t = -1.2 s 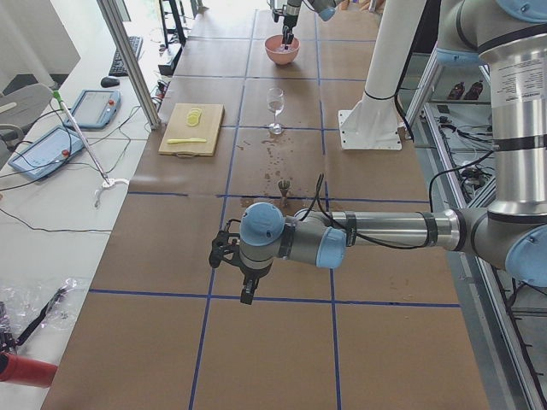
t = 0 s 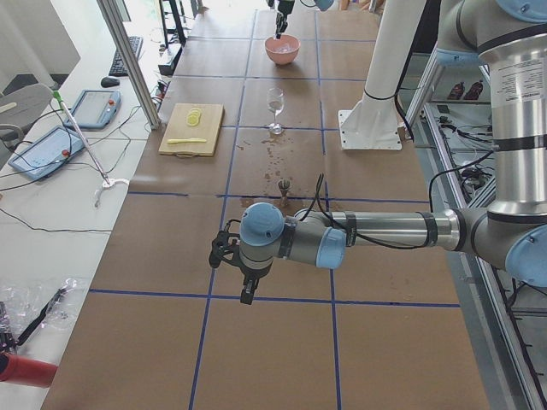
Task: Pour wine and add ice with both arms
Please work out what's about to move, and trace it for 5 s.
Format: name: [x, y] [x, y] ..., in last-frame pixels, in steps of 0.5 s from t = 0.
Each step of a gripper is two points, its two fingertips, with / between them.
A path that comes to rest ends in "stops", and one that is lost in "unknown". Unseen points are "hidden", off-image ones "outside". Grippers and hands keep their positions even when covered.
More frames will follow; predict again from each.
clear ice cube: [278, 38] [276, 48] [275, 59] [277, 72] [279, 85] [278, 100] [276, 108] stops
robot's right gripper: [279, 42]/[278, 39] [272, 46]/[271, 44] [275, 67]/[275, 64] [276, 85]/[276, 82] [280, 91]/[280, 87] [282, 94]/[281, 85] [277, 89]/[277, 77] [267, 66]/[264, 55] [267, 44]/[264, 33] [270, 21]/[271, 10] [284, 13]/[282, 4]

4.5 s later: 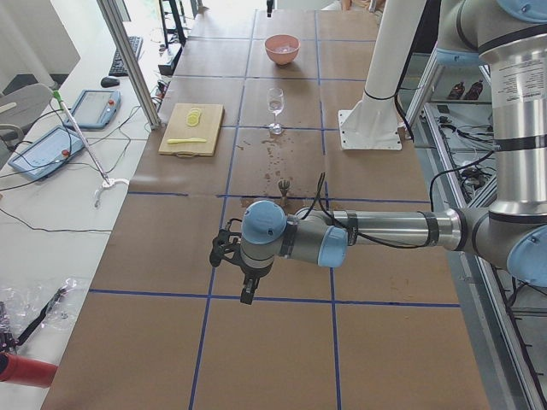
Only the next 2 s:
robot's left gripper: [248, 296]/[257, 266] [248, 296]/[257, 265] [252, 296]/[260, 266] [261, 297]/[267, 266] [261, 296]/[268, 265]
robot's right gripper: [271, 20]/[271, 9] [285, 13]/[283, 4] [295, 15]/[294, 7] stops

